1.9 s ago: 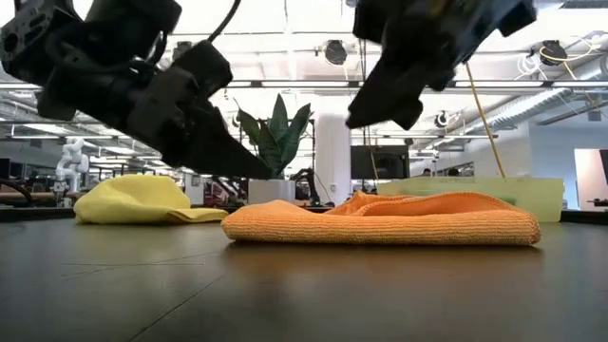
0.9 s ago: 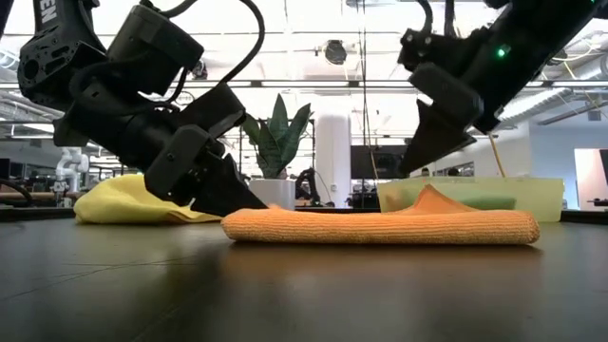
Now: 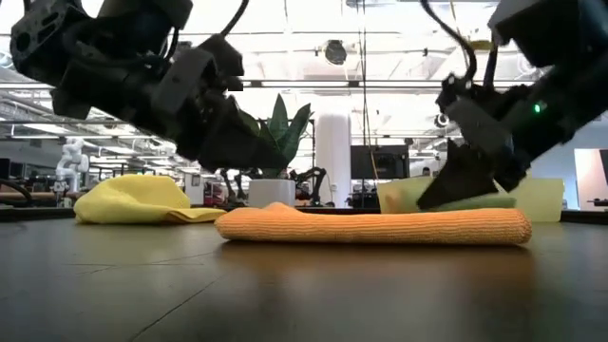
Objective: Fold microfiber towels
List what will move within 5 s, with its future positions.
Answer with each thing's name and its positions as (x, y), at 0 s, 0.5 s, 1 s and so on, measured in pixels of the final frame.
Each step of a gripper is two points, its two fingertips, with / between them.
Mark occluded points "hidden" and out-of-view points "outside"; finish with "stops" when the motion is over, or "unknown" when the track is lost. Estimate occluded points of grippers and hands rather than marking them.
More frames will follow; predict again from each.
orange microfiber towel: (374, 225) (371, 225) (378, 226) (358, 225) (350, 225) (371, 229) (399, 234) (407, 237) stops
left gripper: (287, 165)/(283, 161) (289, 213)/(285, 210) (289, 199)/(286, 195) (284, 192)/(280, 188) (260, 202)/(256, 198) (256, 199)/(256, 195) (273, 204)/(270, 199) (281, 195)/(279, 190) (290, 182)/(288, 177) (301, 173)/(299, 168) (312, 164)/(310, 160)
right gripper: (421, 207)/(418, 202) (432, 216)/(430, 212) (428, 182)/(425, 176) (478, 172)/(475, 168) (452, 202)/(448, 198) (482, 190)/(474, 183) (490, 211)/(485, 204) (426, 214)/(423, 209) (393, 200)/(390, 195) (396, 189)/(393, 184) (399, 178)/(396, 172)

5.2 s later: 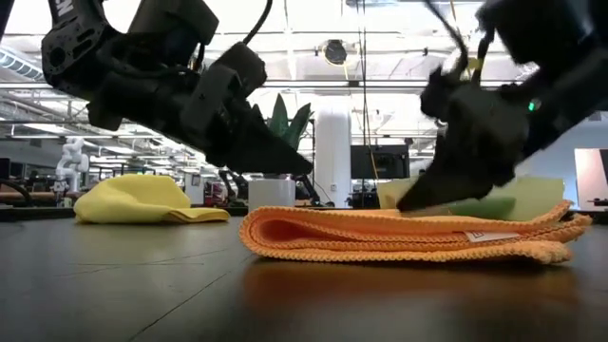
orange microfiber towel: (407, 235) (403, 229) (388, 227) (384, 227) (375, 204) (371, 193) (353, 184) (348, 188) (345, 192) (342, 196) (340, 200)
left gripper: (312, 171)/(310, 166) (320, 204)/(316, 199) (331, 210)/(327, 206) (338, 200)/(338, 195) (308, 214)/(304, 209) (317, 208)/(317, 202) (302, 214)/(299, 210) (293, 221)/(289, 216) (282, 208)/(279, 203) (268, 155)/(268, 150) (257, 111)/(258, 105)
right gripper: (401, 209)/(398, 204) (401, 194)/(397, 189) (384, 194)/(381, 190) (366, 212)/(364, 213) (358, 160)/(359, 157) (352, 140)/(351, 135) (318, 132)/(316, 127) (318, 143)/(316, 137) (319, 154)/(317, 148) (314, 167)/(312, 160) (313, 176)/(310, 168)

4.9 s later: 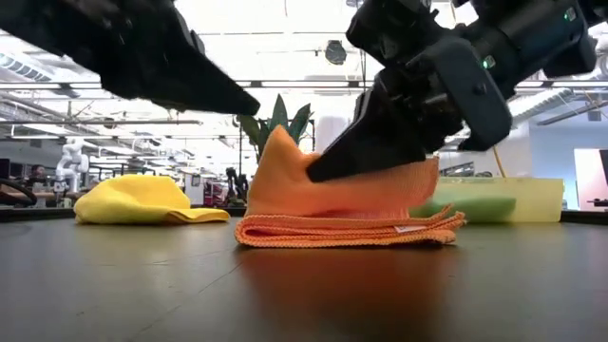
orange microfiber towel: (340, 199) (340, 203) (340, 207) (340, 207) (340, 208) (341, 206) (342, 203) (338, 199) (336, 195) (327, 191) (314, 188)
left gripper: (257, 110)/(257, 105) (259, 117)/(260, 111) (262, 123)/(263, 118) (272, 127)/(271, 121) (281, 131)/(280, 125) (288, 145)/(285, 138) (292, 165)/(288, 157) (295, 167)/(291, 160) (298, 158)/(294, 150) (286, 147)/(284, 141) (242, 163)/(246, 156)
right gripper: (311, 178)/(309, 170) (327, 164)/(317, 157) (344, 151)/(326, 144) (366, 174)/(350, 165) (388, 197)/(373, 185) (398, 198)/(385, 186) (400, 183)/(387, 174) (391, 141)/(378, 140) (358, 164)/(354, 157) (342, 162)/(338, 155) (324, 151)/(322, 145)

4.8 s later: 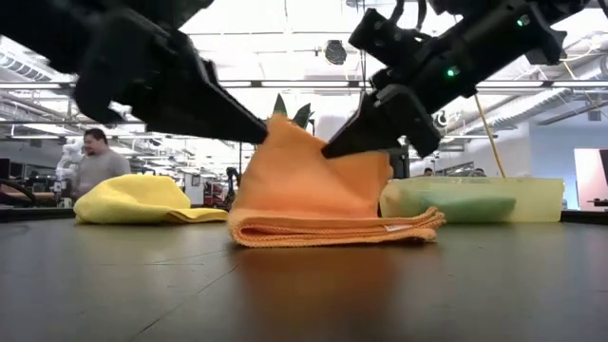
orange microfiber towel: (321, 191) (304, 182) (305, 181) (306, 180) (304, 181) (302, 182) (301, 182) (300, 185) stops
left gripper: (263, 140)/(266, 132) (211, 198)/(216, 191) (225, 212)/(229, 204) (239, 226)/(243, 218) (241, 230)/(246, 221) (242, 235)/(248, 225) (262, 190)/(263, 182) (282, 190)/(281, 185) (289, 187)/(288, 182) (290, 194)/(289, 189) (291, 218)/(291, 213)
right gripper: (326, 155)/(324, 149) (320, 144)/(318, 139) (314, 139)/(314, 133) (309, 133)/(310, 126) (307, 137)/(309, 131) (306, 141)/(308, 135) (307, 144)/(309, 138) (305, 144)/(306, 137) (305, 141)/(307, 134) (304, 145)/(306, 138) (304, 149)/(306, 143)

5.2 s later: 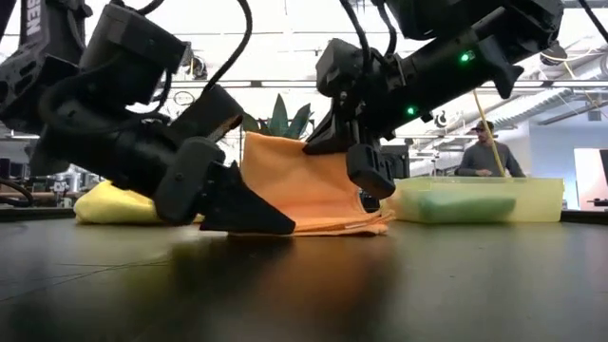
orange microfiber towel: (297, 188) (296, 191) (296, 198) (295, 204) (295, 216) (282, 216) (295, 217) (292, 217) stops
left gripper: (293, 229)/(293, 224) (256, 130)/(256, 124) (255, 138)/(254, 133) (254, 146)/(253, 141) (245, 207)/(255, 197) (249, 199)/(260, 190) (253, 171)/(257, 166) (246, 170)/(251, 164) (240, 168)/(245, 162) (233, 177)/(239, 173) (218, 173)/(227, 167)
right gripper: (304, 150)/(307, 143) (298, 153)/(301, 145) (305, 176)/(306, 167) (311, 200)/(310, 189) (314, 210)/(313, 197) (320, 153)/(307, 144) (352, 205)/(355, 175) (341, 195)/(344, 175) (330, 186)/(332, 176) (329, 192)/(331, 187) (317, 152)/(318, 146)

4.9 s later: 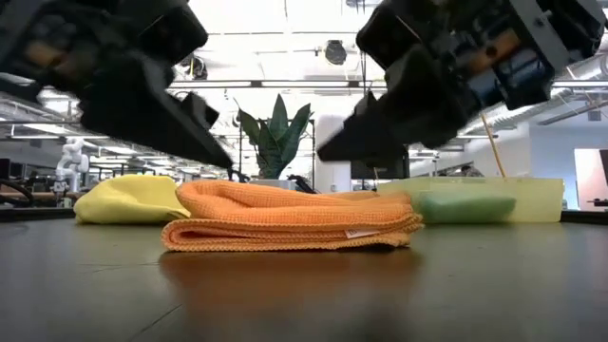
orange microfiber towel: (289, 219) (289, 220) (289, 220) (294, 214) (301, 213) (302, 214) (299, 214) stops
left gripper: (226, 166)/(232, 162) (185, 198)/(209, 187) (138, 143)/(159, 143) (167, 219)/(184, 202) (180, 247)/(195, 226) (198, 207)/(209, 193) (225, 143)/(230, 137) (186, 175)/(203, 170) (223, 156)/(230, 153) (238, 163)/(244, 157) (242, 164)/(247, 157)
right gripper: (320, 157)/(321, 151) (306, 132)/(308, 125) (240, 159)/(237, 150) (214, 179)/(210, 170) (208, 198)/(205, 190) (227, 175)/(224, 167) (254, 123)/(250, 116) (345, 180)/(343, 174) (349, 138)/(349, 133) (349, 156)/(347, 151) (350, 164)/(347, 159)

